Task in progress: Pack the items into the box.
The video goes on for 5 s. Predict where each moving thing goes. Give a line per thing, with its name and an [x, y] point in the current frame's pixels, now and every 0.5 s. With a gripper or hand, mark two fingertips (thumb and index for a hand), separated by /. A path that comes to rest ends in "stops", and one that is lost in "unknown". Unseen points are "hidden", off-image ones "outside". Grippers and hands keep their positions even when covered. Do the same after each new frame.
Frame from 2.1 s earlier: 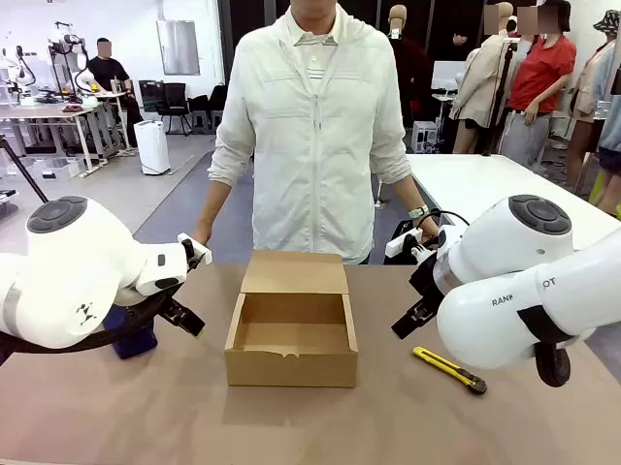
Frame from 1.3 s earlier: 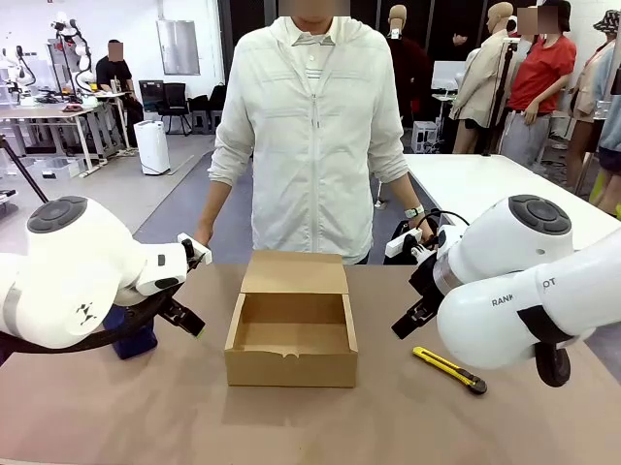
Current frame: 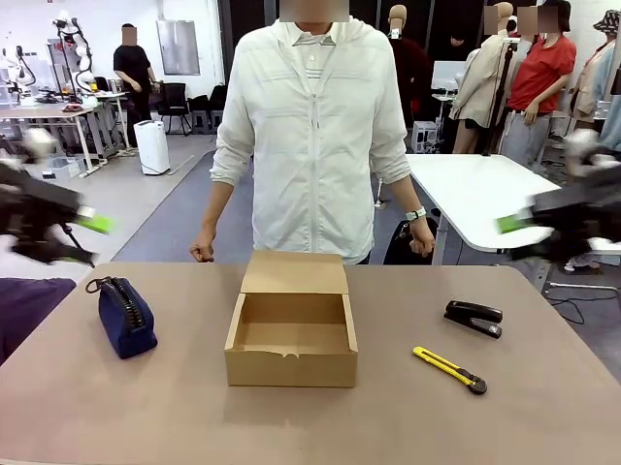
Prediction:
hand on the left: [211, 259]/[203, 260] [212, 259]/[204, 261] [215, 261]/[207, 262] [208, 262]/[200, 264] [201, 263]/[194, 266] [204, 264]/[197, 268] [211, 264]/[204, 269] [219, 264]/[210, 268] [227, 264]/[218, 268] stops
hand on the right: [415, 249]/[423, 254] [426, 244]/[436, 248] [433, 255]/[459, 278] [429, 257]/[456, 280] [425, 259]/[452, 282] [404, 250]/[420, 263] [383, 255]/[392, 260] [381, 261]/[389, 265] [386, 263]/[395, 265] stops
robot's left gripper: [128, 239]/[112, 262] outside outside outside stops
robot's right gripper: [494, 260]/[479, 235] outside outside outside [529, 283]/[504, 257] [499, 299]/[466, 297] [499, 307]/[467, 307] [502, 302]/[467, 301] [498, 295]/[464, 297] [481, 290]/[470, 304] [484, 289]/[475, 305]

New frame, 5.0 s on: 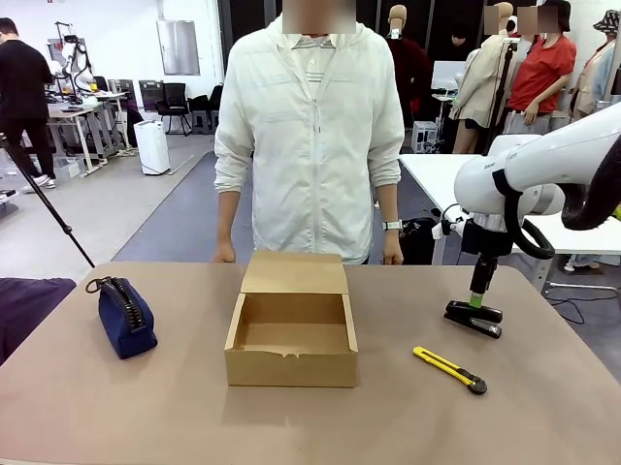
black stapler: [474, 319] [474, 319] [474, 319] [475, 316] [483, 305] [492, 295] [501, 287] [429, 251] [327, 250] [291, 287] [293, 327]
robot's right gripper: [484, 289]/[475, 305] [478, 296]/[468, 315] [480, 304]/[469, 324] [477, 313]/[472, 322] [480, 313]/[476, 319] [508, 277]/[503, 282] [504, 284]/[500, 289] [444, 239]/[442, 247] [303, 235]/[304, 247] [300, 297]/[304, 309] [293, 338]/[295, 349]

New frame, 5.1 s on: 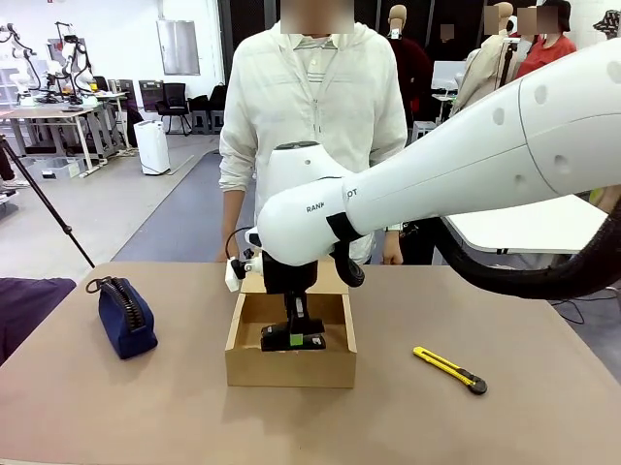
black stapler: [293, 335] [299, 344] [301, 352] stops
hand on the left: [236, 264]/[227, 268] [235, 264]/[226, 268] [235, 264]/[227, 268] [236, 263]/[228, 268] [240, 263]/[231, 266] [244, 263]/[235, 266] [234, 261]/[226, 261] [200, 254]/[179, 261] [176, 252]/[143, 266] [174, 257]/[140, 273] [186, 259]/[158, 274]
hand on the right: [386, 263]/[395, 266] [387, 263]/[396, 266] [389, 263]/[398, 266] [390, 263]/[398, 267] [389, 264]/[397, 269] [390, 264]/[398, 269] [388, 266]/[396, 271] [377, 266]/[384, 271] [365, 267]/[373, 272] [360, 270]/[368, 276] [362, 273]/[370, 279]
robot's left gripper: outside outside outside outside outside outside outside outside outside outside [38, 231]/[7, 266]
robot's right gripper: [294, 334]/[295, 345] [300, 327]/[300, 340] [301, 315]/[301, 343] [344, 279]/[339, 306] [492, 273]/[474, 274] [562, 316]/[549, 286] [552, 277]/[547, 238] [558, 290]/[552, 251] stops

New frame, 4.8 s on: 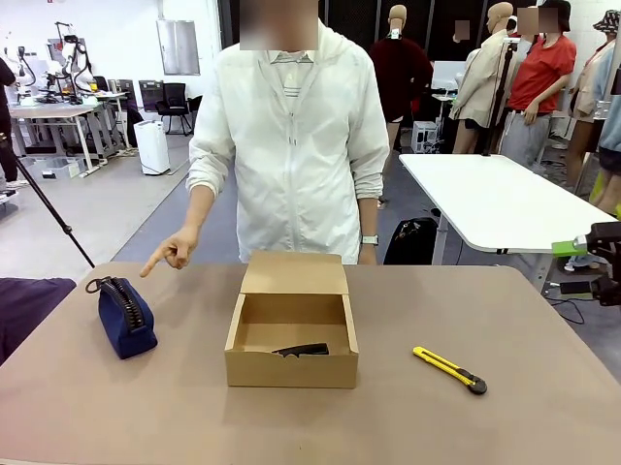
navy CAMPUS pencil case: [126, 318] [126, 318] [126, 318] [126, 318] [126, 318] [126, 318] [126, 318] [126, 318] [127, 318] [130, 317] [130, 306]
hand on the left: [174, 260]/[141, 276] [206, 259]/[183, 270] [238, 259]/[225, 264] [252, 267]/[245, 272] [265, 271]/[259, 277] [265, 270]/[259, 277] [256, 269]/[249, 275] stops
hand on the right: [360, 273]/[368, 279] [365, 273]/[372, 279] [370, 272]/[377, 278] [376, 274]/[383, 279] [383, 278]/[390, 284] [380, 279]/[387, 285] [372, 277]/[379, 283] stops
robot's left gripper: outside [114, 247]/[69, 260] [110, 273]/[63, 270] [119, 286]/[71, 289] [146, 290]/[103, 295] [141, 287]/[98, 292] [142, 286]/[98, 292] [138, 280]/[96, 296] [148, 298]/[107, 313] [148, 301]/[115, 314] [138, 305]/[124, 310]

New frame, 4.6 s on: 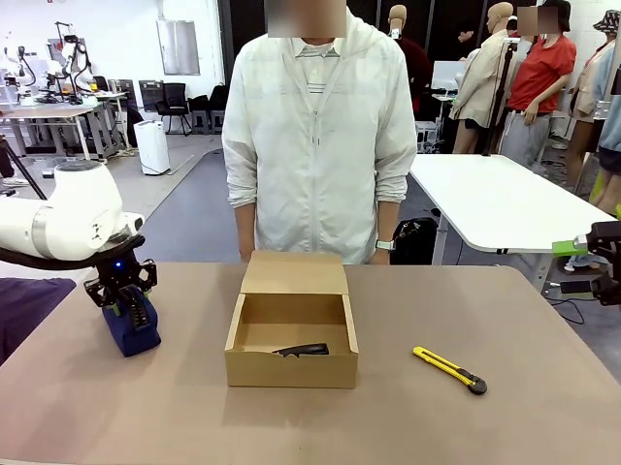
navy CAMPUS pencil case: [131, 317] [129, 303] [127, 289] [85, 263] [71, 262] [146, 251] [277, 256] [309, 270] [305, 279] [300, 302] [294, 325]
robot's left gripper: [146, 301]/[117, 312] [135, 306]/[126, 309] [131, 295]/[128, 296] [101, 247]/[98, 248] [87, 255]/[83, 255] [136, 235]/[133, 234] [310, 256]/[309, 254] [317, 267]/[317, 265] [315, 272]/[315, 270] [304, 315]/[304, 312] [299, 330]/[299, 327]

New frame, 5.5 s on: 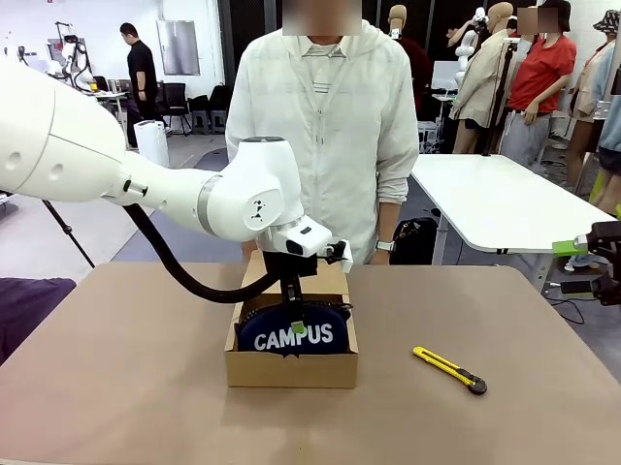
hand on the left: [255, 267]/[249, 274] [255, 267]/[249, 274] [255, 267]/[249, 274] [255, 267]/[249, 274] [262, 255]/[255, 263] [261, 150]/[258, 149] [261, 68]/[260, 58] [288, 257]/[274, 264] [288, 267]/[274, 278] [291, 239]/[284, 257] [295, 201]/[298, 229]
hand on the right: [372, 275]/[378, 281] [372, 276]/[379, 282] [372, 276]/[379, 282] [372, 276]/[379, 282] [363, 262]/[369, 269] [355, 155]/[357, 152] [338, 69]/[340, 58] [288, 248]/[306, 259] [288, 256]/[307, 279] [287, 232]/[300, 253] [284, 201]/[290, 217]
robot's left gripper: [300, 329]/[298, 314] [297, 294]/[292, 266] [243, 214]/[223, 205] [106, 204]/[95, 230] [71, 221]/[73, 254] [70, 206]/[71, 240] [71, 207]/[71, 241] [71, 207]/[71, 241] [73, 208]/[73, 242] [162, 257]/[153, 290] [195, 269]/[186, 302]
robot's right gripper: [560, 289]/[553, 251] [559, 289]/[553, 251] [560, 289]/[553, 251] [560, 289]/[553, 251] [560, 289]/[553, 251] [560, 289]/[553, 251] [560, 289]/[553, 251] [560, 289]/[553, 251] [560, 289]/[553, 251] [466, 296]/[453, 263] [416, 307]/[400, 278]

